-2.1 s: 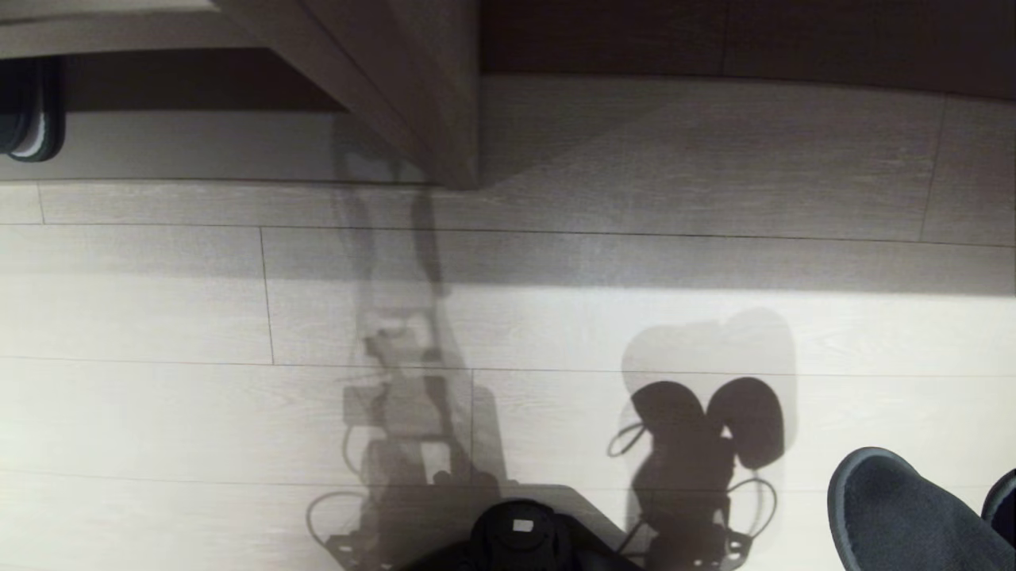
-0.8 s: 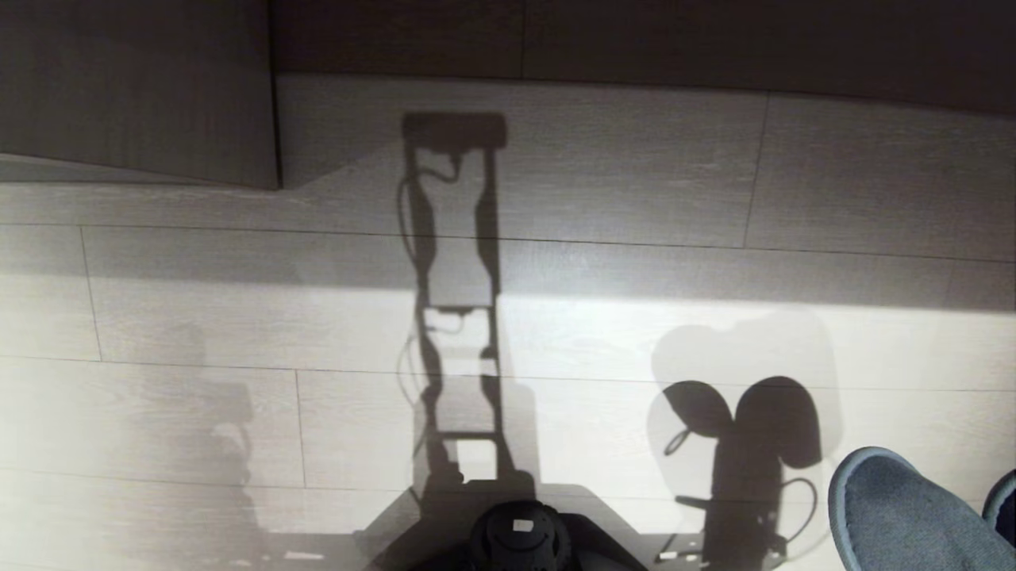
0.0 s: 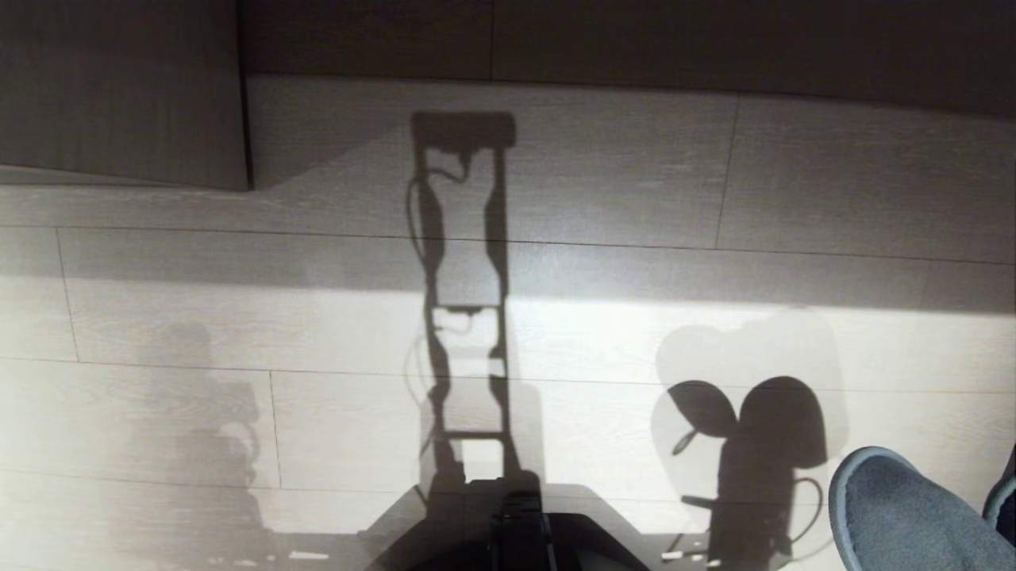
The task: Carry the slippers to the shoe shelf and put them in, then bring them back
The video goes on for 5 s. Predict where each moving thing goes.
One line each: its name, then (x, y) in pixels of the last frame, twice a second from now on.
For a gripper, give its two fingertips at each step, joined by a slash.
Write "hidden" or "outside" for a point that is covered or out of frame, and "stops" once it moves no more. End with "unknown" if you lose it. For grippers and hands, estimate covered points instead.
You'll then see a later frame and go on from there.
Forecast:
dark slipper: (924, 531) (927, 530) (965, 515) (970, 416) (975, 317) (896, 362) (857, 317) (834, 273) (811, 229) (788, 187) (775, 184)
dark slipper: (1005, 515) (1005, 515) hidden hidden hidden (992, 372) (962, 357) (936, 305) (910, 254) (884, 207) (867, 219)
robot's right gripper: outside outside outside outside outside (941, 354)/(944, 355) (897, 309)/(900, 310) (873, 262)/(876, 262) (849, 199)/(852, 199) (825, 182)/(827, 182) (804, 196)/(817, 195)

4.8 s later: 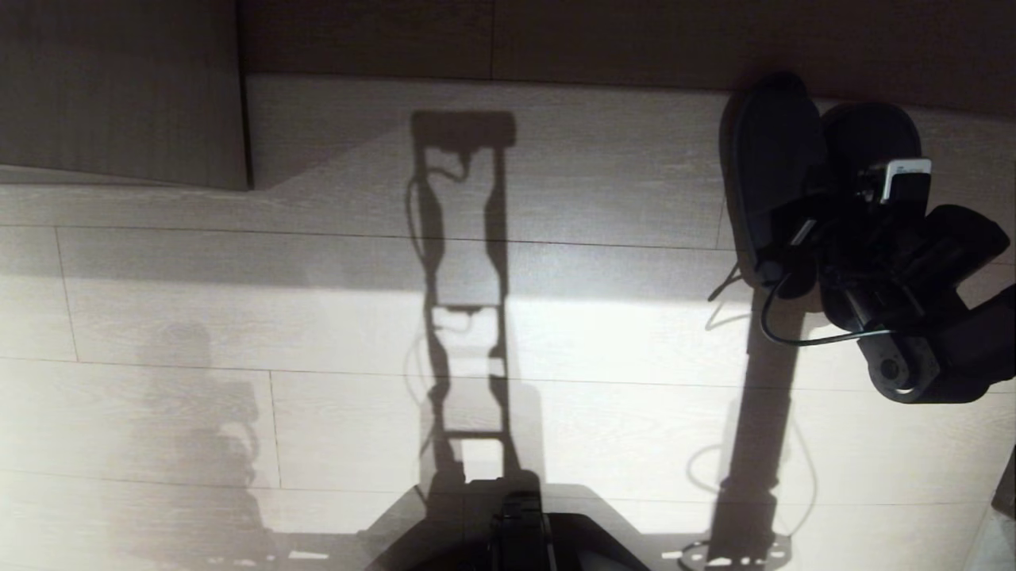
dark slipper: (781, 186) (767, 182) (754, 187) (747, 193) (738, 201) (738, 217) stops
dark slipper: (870, 216) (863, 223) (864, 230) (864, 238) (861, 247) (853, 260) (850, 262) (844, 264) (832, 266) (848, 282) (858, 292)
robot's right gripper: (812, 192)/(814, 192) (792, 198)/(833, 196) (784, 203)/(848, 200) (784, 207)/(858, 206) (775, 211)/(851, 209) (777, 230)/(854, 229) (782, 222)/(859, 223) (776, 226)/(848, 227) (743, 251)/(799, 237) (765, 281)/(818, 254) (770, 292)/(831, 270)

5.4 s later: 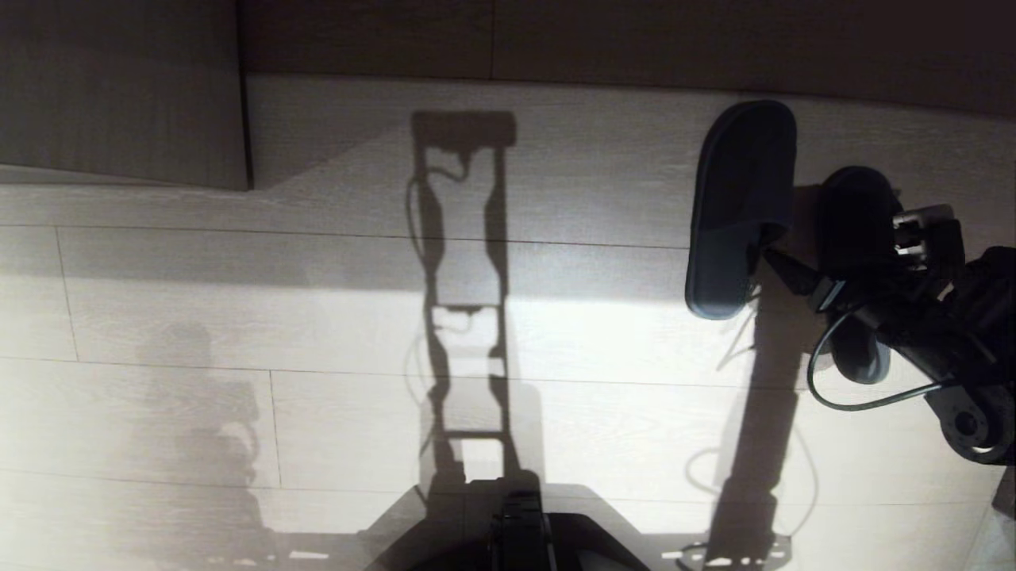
dark slipper: (740, 209) (741, 209) (743, 208) (743, 210) (743, 212) (740, 211) (722, 197) stops
dark slipper: (860, 274) (877, 264) (894, 254) (857, 287) (819, 321) (813, 327) (824, 242) (819, 233) (811, 236) stops
robot's right gripper: (773, 257)/(840, 246) (791, 231)/(867, 223) (805, 226)/(888, 214) (782, 256)/(855, 243) (743, 331)/(798, 318) (736, 353)/(784, 334) (748, 268)/(809, 253) (754, 317)/(819, 299) (800, 276)/(879, 261) (833, 222)/(922, 216) (837, 299)/(926, 291)

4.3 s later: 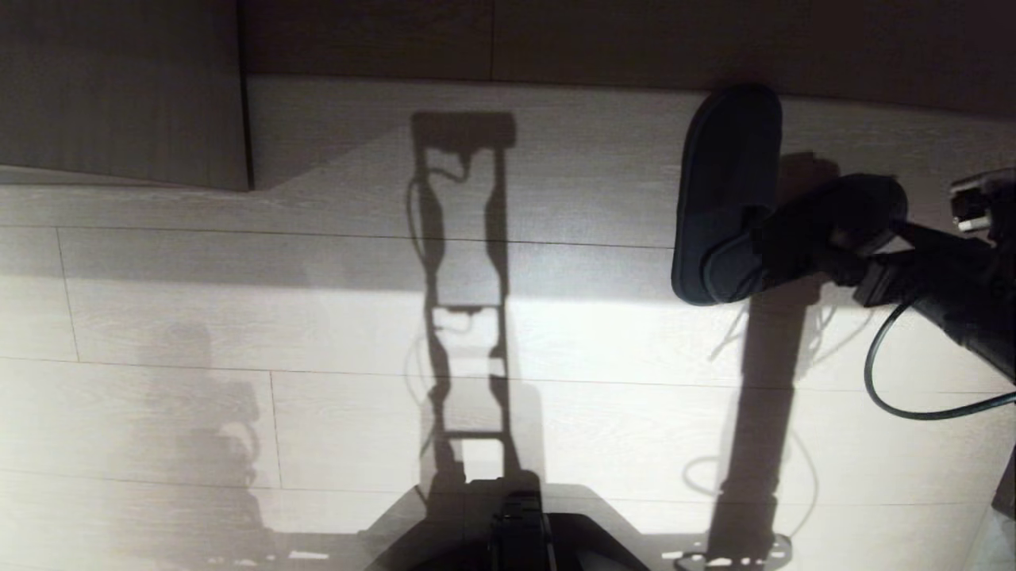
robot's right gripper: (812, 243)/(897, 231) (831, 271)/(918, 264) (846, 330)/(938, 322) (907, 424)/outside (975, 512)/outside outside outside outside outside stops

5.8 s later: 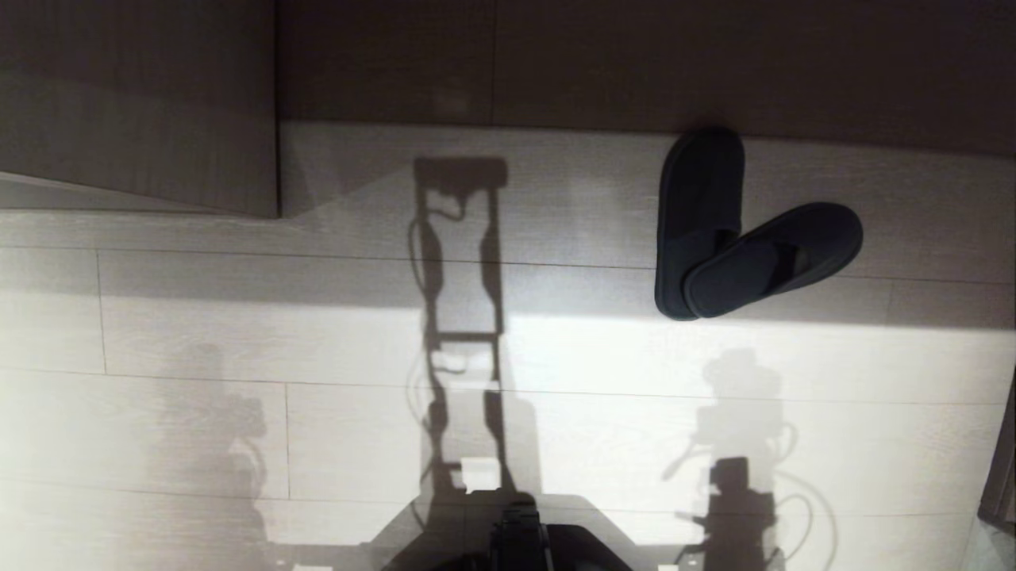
dark slipper: (698, 224) (677, 252) (657, 279) (646, 303) (636, 327) (625, 351) (620, 374) (615, 398) (610, 422) (607, 446) (605, 471)
dark slipper: (775, 260) (748, 284) (726, 306) (711, 327) (697, 348) (684, 369) (676, 393) (669, 416) (662, 438) (659, 462) (656, 487)

